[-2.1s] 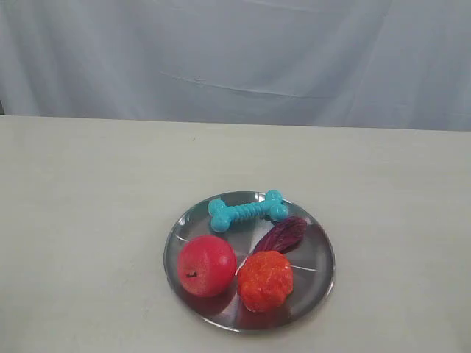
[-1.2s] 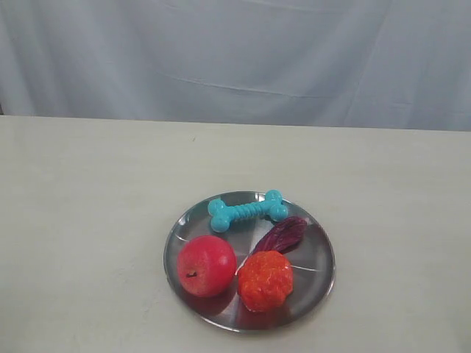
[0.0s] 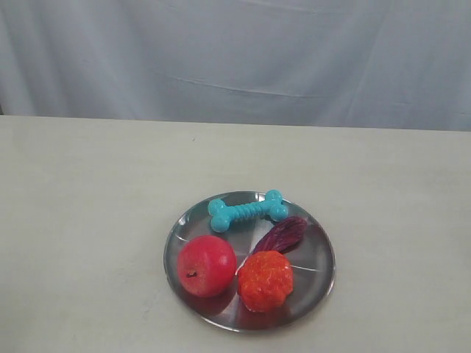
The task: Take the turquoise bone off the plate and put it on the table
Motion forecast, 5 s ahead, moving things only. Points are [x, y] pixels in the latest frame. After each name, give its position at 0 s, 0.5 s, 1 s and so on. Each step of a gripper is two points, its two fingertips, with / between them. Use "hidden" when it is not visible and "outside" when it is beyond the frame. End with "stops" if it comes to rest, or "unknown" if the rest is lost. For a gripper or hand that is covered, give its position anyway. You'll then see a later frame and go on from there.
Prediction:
turquoise toy bone: [248, 211] [248, 211] [248, 211] [248, 211] [248, 211] [247, 211] [247, 211] [247, 210] [254, 209] [262, 207] [268, 185]
round metal plate: [249, 261] [249, 261] [249, 261] [249, 261] [249, 261] [250, 261] [251, 261] [252, 261] [256, 259] [259, 253] [255, 242]
red apple: [206, 265] [206, 265] [206, 265] [206, 265] [206, 265] [208, 266] [210, 269] [213, 274] [215, 270] [216, 260] [210, 243]
bumpy orange toy pumpkin: [265, 281] [265, 281] [265, 281] [265, 281] [265, 281] [267, 280] [269, 280] [270, 280] [272, 278] [271, 272] [261, 260]
purple sweet potato: [280, 236] [280, 236] [280, 236] [280, 236] [280, 236] [281, 236] [281, 235] [282, 235] [286, 235] [290, 232] [288, 227]
robot's right gripper: outside outside [366, 122]/[366, 122] [275, 159]/[280, 150] [248, 179]/[260, 156] [254, 212]/[264, 189] [240, 219]/[246, 193] [228, 219]/[234, 193] [237, 224]/[243, 198] [245, 225]/[250, 200] [240, 198]/[244, 181]

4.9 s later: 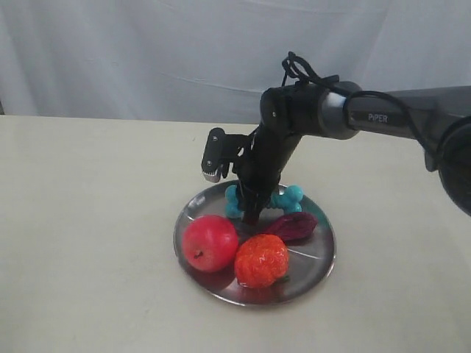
turquoise toy bone: [263, 201] [286, 120] [404, 122] [381, 197] [371, 223] [361, 219] [363, 217] stops
robot's right gripper: [244, 208]/[247, 192] [247, 120]/[258, 104] [398, 91]/[422, 86] [352, 198]/[370, 200] [349, 210]/[367, 213] [347, 196]/[371, 198] [369, 162]/[395, 161] outside outside stops

